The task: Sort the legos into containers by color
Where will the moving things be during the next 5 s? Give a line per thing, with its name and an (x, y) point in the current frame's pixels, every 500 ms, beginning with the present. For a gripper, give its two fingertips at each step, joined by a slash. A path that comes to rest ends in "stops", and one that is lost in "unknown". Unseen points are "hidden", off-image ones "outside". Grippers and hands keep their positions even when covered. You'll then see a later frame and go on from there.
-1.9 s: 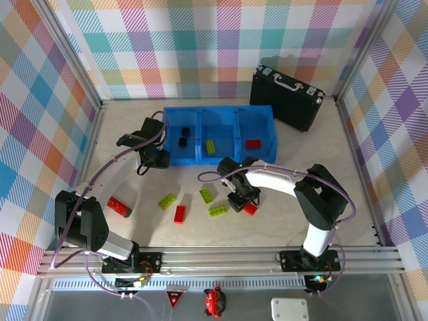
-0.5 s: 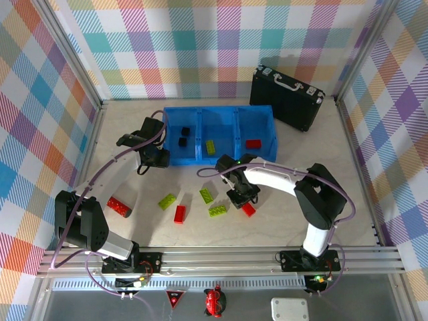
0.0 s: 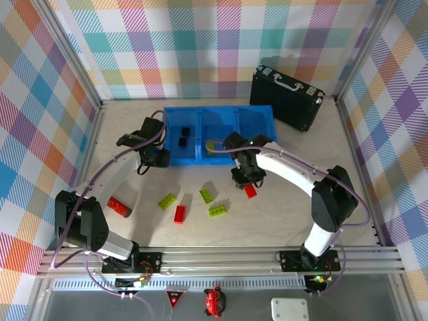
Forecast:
red lego brick: (249, 190) (253, 159) (256, 144) (251, 140) (248, 143) (247, 146) stops
robot's left gripper: (153, 159)/(163, 161) (153, 159)/(164, 161) (153, 159)/(164, 161) (153, 159)/(164, 161) (153, 160)/(163, 161) (153, 159)/(163, 161) (153, 159)/(163, 161) (156, 162)/(166, 163) (163, 176)/(174, 177) (155, 195)/(172, 190) (155, 203)/(174, 192)
robot's right gripper: (243, 184)/(251, 181) (249, 152)/(257, 150) (252, 136)/(260, 135) (245, 134)/(252, 134) (244, 137)/(251, 138) (243, 138)/(252, 139) (245, 138)/(254, 139) (252, 144)/(263, 146) (258, 155)/(269, 157) (259, 161)/(270, 163) (260, 164)/(271, 166)

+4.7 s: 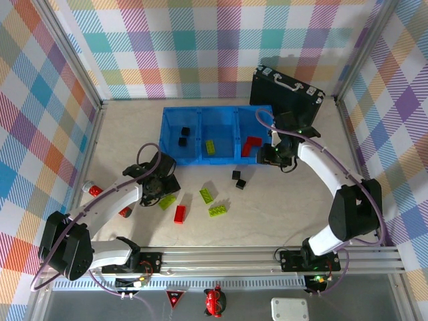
green lego brick: (167, 201) (167, 201) (167, 201) (167, 201) hidden hidden hidden hidden (223, 150) (224, 152) (225, 154)
robot's left gripper: (153, 197)/(172, 188) (158, 204)/(176, 194) (161, 206)/(176, 197) (162, 206)/(175, 197) (166, 192)/(179, 185) (181, 166)/(195, 163) (200, 152)/(214, 151) (215, 153)/(228, 152) (217, 150)/(229, 149) (217, 155)/(229, 153) (215, 155)/(230, 153)
robot's right gripper: (260, 162)/(270, 163) (261, 165)/(271, 167) (261, 167)/(272, 169) (261, 167)/(272, 169) (261, 168)/(271, 169) (263, 169)/(274, 170) (267, 166)/(278, 168) (268, 166)/(280, 168) (270, 166)/(281, 168) (271, 169)/(282, 171) (271, 169)/(282, 171)

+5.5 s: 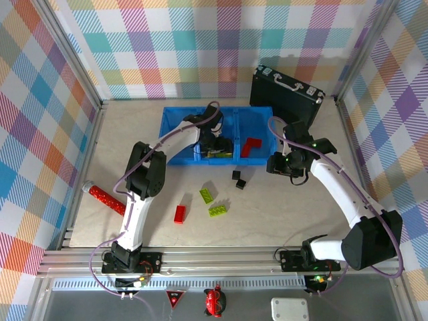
robot's left gripper: (214, 155)/(229, 152) (207, 147)/(222, 145) (195, 162)/(210, 161) (183, 189)/(197, 188) (173, 200)/(188, 199) (167, 201)/(182, 200) (167, 201)/(182, 199) (166, 202)/(181, 200) (165, 195)/(180, 193) (145, 181)/(159, 176) (138, 174)/(151, 170)
robot's right gripper: (270, 169)/(281, 171) (262, 173)/(273, 174) (252, 177)/(263, 178) (245, 182)/(256, 182) (237, 185)/(249, 184) (233, 183)/(248, 183) (234, 185)/(246, 185) (235, 186)/(244, 185) (230, 185)/(238, 184) (204, 173)/(213, 171) (184, 162)/(192, 160)

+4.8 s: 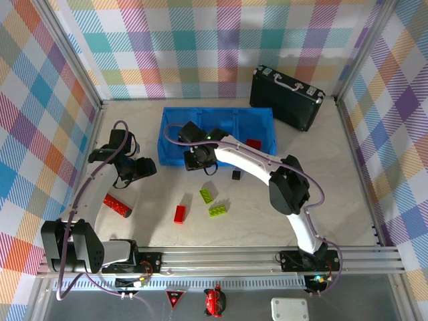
robot's left gripper: (138, 176)/(151, 171) (136, 174)/(150, 169) (136, 172)/(149, 167) (136, 172)/(149, 167) (136, 172)/(149, 167) (136, 172)/(149, 167) (144, 177)/(157, 172) (161, 183)/(175, 180) (149, 181)/(165, 180) (142, 171)/(157, 170) (141, 168)/(156, 166)
robot's right gripper: (191, 166)/(199, 164) (175, 157)/(183, 155) (171, 152)/(179, 150) (173, 151)/(181, 149) (171, 152)/(182, 149) (168, 147)/(179, 144) (190, 166)/(201, 163) (207, 188)/(217, 185) (204, 195)/(214, 192) (201, 199)/(212, 195) (204, 202)/(214, 198)

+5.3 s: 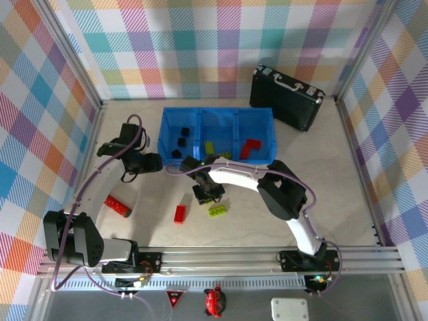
green lego brick: (207, 195) (207, 196) hidden hidden (215, 146) stops
robot's left gripper: (142, 168)/(157, 166) (142, 168)/(157, 166) (143, 168)/(158, 166) (144, 169)/(158, 166) (144, 169)/(158, 167) (144, 169)/(158, 167) (144, 169)/(158, 167) (145, 171)/(159, 168) (152, 177)/(166, 175) (162, 198)/(177, 196) (168, 209)/(183, 209)
robot's right gripper: (205, 202)/(213, 199) (206, 201)/(213, 198) (203, 188)/(211, 186) (205, 164)/(213, 163) (211, 147)/(218, 147) (216, 146)/(223, 146) (214, 146)/(223, 146) (214, 147)/(223, 146) (216, 138)/(226, 137) (221, 146)/(231, 145) (223, 146)/(233, 145)

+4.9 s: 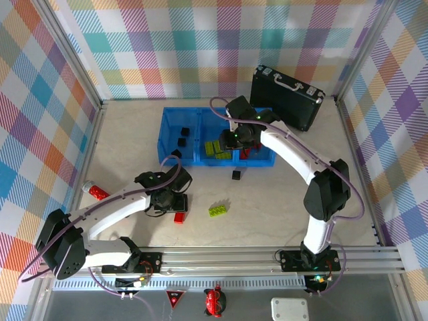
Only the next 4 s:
robot's left gripper: (167, 207)/(182, 207) (172, 216)/(185, 217) (175, 218)/(185, 218) (175, 217)/(183, 217) (190, 203)/(198, 204) (218, 186)/(226, 187) (241, 168)/(249, 169) (253, 155)/(261, 156) (254, 149)/(262, 150)
robot's right gripper: (223, 146)/(233, 145) (223, 146)/(233, 145) (224, 146)/(233, 145) (224, 146)/(234, 145) (237, 152)/(247, 152) (257, 164)/(268, 165) (269, 176)/(280, 177) (283, 176)/(296, 176) (288, 179)/(302, 179)

